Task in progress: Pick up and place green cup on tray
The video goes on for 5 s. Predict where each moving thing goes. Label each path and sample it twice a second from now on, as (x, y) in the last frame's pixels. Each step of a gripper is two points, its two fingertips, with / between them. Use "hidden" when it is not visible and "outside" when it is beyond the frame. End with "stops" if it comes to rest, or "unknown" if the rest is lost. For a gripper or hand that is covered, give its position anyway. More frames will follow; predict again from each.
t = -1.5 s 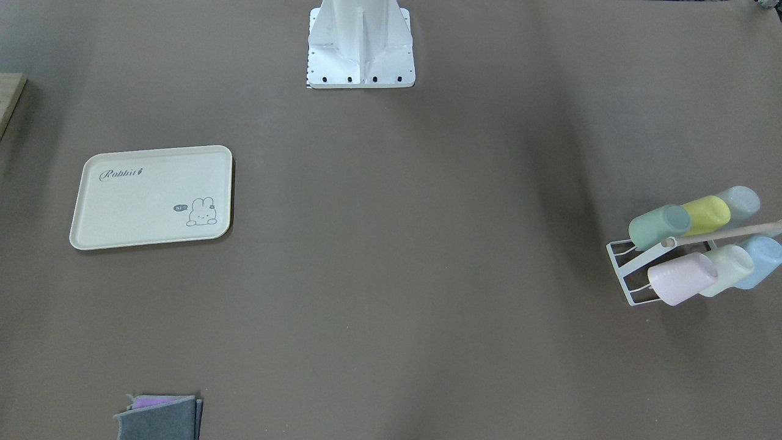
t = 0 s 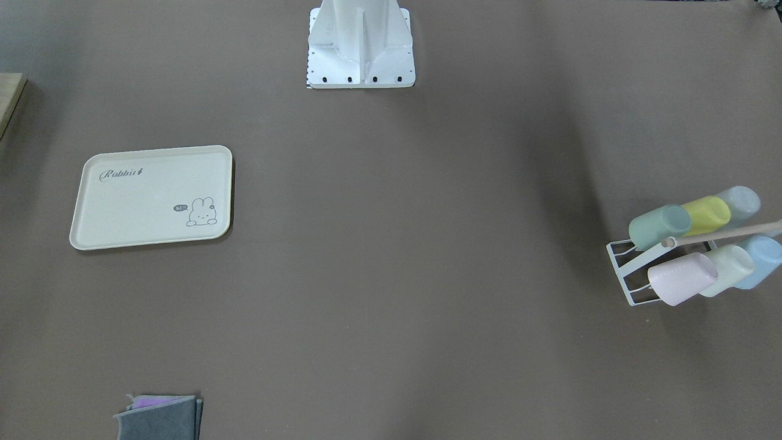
white rabbit tray: (152, 197) (152, 197) (152, 197) (152, 197) (152, 197) (152, 197) (152, 197) (156, 196) (159, 194) (160, 190) (193, 195)
robot's left gripper: outside outside outside outside outside outside/(734, 91) (721, 135)/(672, 112) (674, 152)/(635, 127) (643, 158)/(615, 132) (630, 173)/(609, 148) (636, 179)/(623, 155)
robot's right gripper: outside outside outside (13, 206)/outside (68, 217)/(26, 221) (99, 203)/(60, 211) (104, 196)/(69, 205) (101, 200)/(84, 204) (93, 200)/(91, 201) (93, 199)/(92, 199) (120, 196)/(118, 196)

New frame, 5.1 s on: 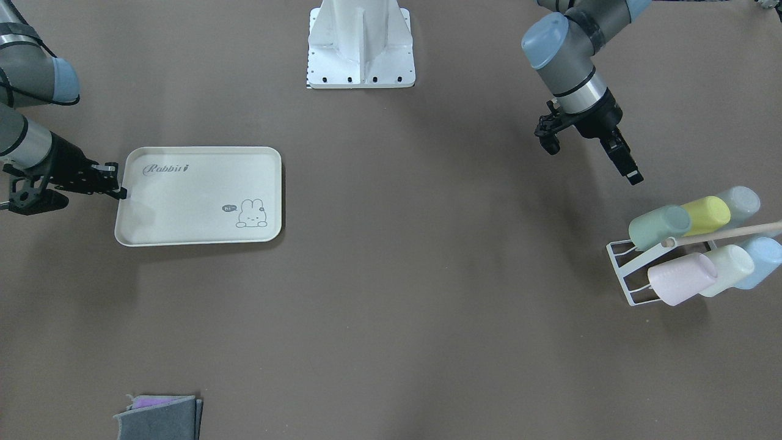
white rabbit tray: (199, 196) (285, 206) (356, 208) (385, 201) (378, 211) (373, 215) (368, 220) stops
robot's left gripper: (637, 180)/(625, 155) (628, 184)/(628, 159) (628, 195)/(638, 169) (636, 201)/(648, 176) (639, 206)/(653, 180) (639, 212)/(656, 186) (633, 215)/(653, 190) (634, 218)/(656, 194) (636, 220)/(660, 196) (640, 222)/(663, 198) (644, 225)/(667, 200)
robot's right gripper: (130, 196)/(129, 196) (232, 206)/(231, 206) (291, 201)/(289, 202) (315, 200)/(314, 201) (303, 219)/(302, 220) (292, 228)/(287, 229) (275, 235)/(250, 239) (194, 250)/(144, 258) (21, 246)/outside outside outside

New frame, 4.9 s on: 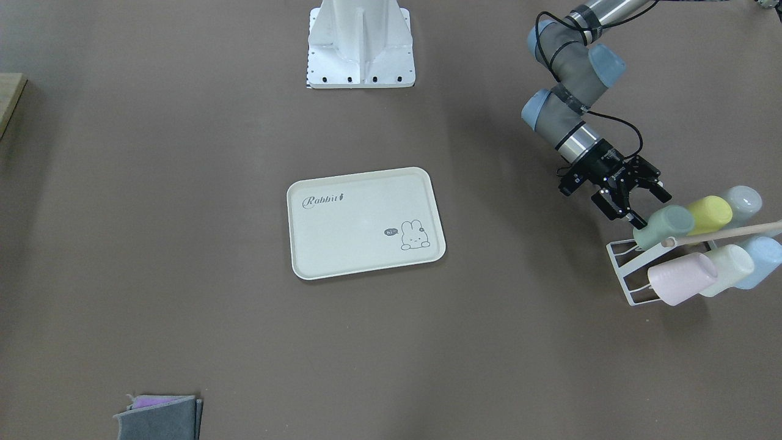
robot's left gripper: (644, 224)/(667, 200) (646, 226)/(669, 201) (645, 230)/(668, 207) (646, 233)/(668, 210) (651, 235)/(673, 212) (655, 236)/(677, 214) (660, 237)/(681, 215) (666, 238)/(683, 220) (665, 237)/(681, 220) stops

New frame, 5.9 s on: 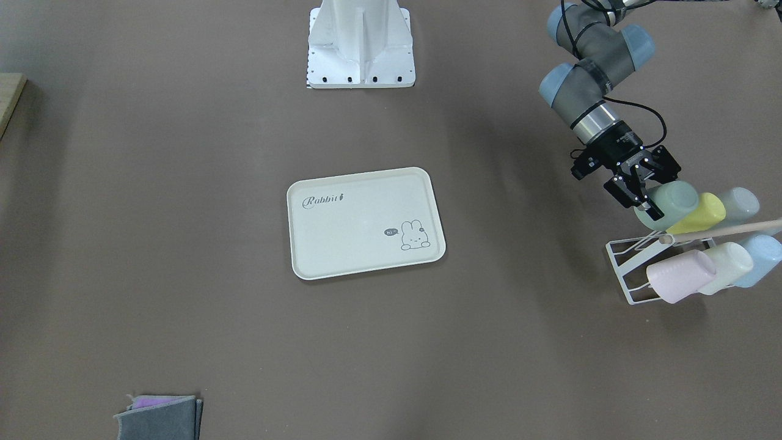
green cup: (667, 205) (664, 192) (665, 184) (669, 178) (672, 173) (656, 171) (629, 172) (600, 172) (566, 172) (531, 171) (496, 172)
robot's left gripper: (660, 214)/(683, 197) (656, 200)/(681, 183) (657, 192)/(683, 176) (672, 186)/(697, 171) (674, 180)/(697, 168) (649, 181)/(668, 174) (615, 180)/(628, 177) (601, 179)/(601, 178) (567, 181)/(551, 175) (535, 187)/(515, 179) (509, 184)/(483, 173)

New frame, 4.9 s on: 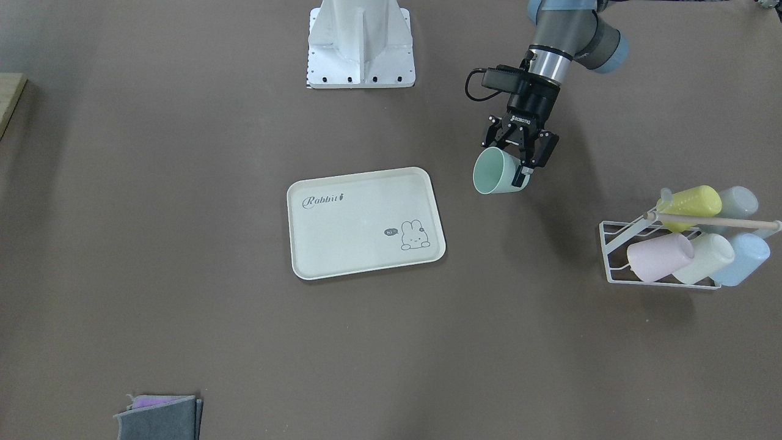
green cup: (501, 171) (455, 182) (409, 193) (385, 198) (366, 202) (347, 206) (347, 211) (353, 214) (361, 212) (370, 210) (371, 210)
robot's left gripper: (514, 185)/(488, 174) (451, 197)/(424, 181) (411, 214)/(386, 195) (385, 216)/(362, 194) (354, 219)/(332, 195) (352, 222)/(331, 197) (359, 229)/(339, 205) (360, 230)/(340, 206) (360, 229)/(341, 206) (385, 219)/(359, 186) (383, 203)/(358, 168)

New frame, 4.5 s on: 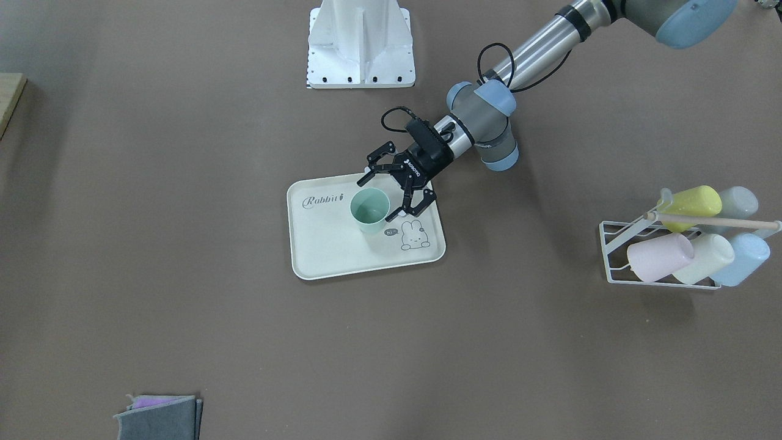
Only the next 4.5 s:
robot's left gripper: (385, 218)/(360, 185) (383, 201)/(358, 166) (386, 201)/(358, 162) (407, 248)/(364, 211) (444, 248)/(398, 217) (586, 250)/(535, 227) (731, 239)/(678, 223) outside outside outside

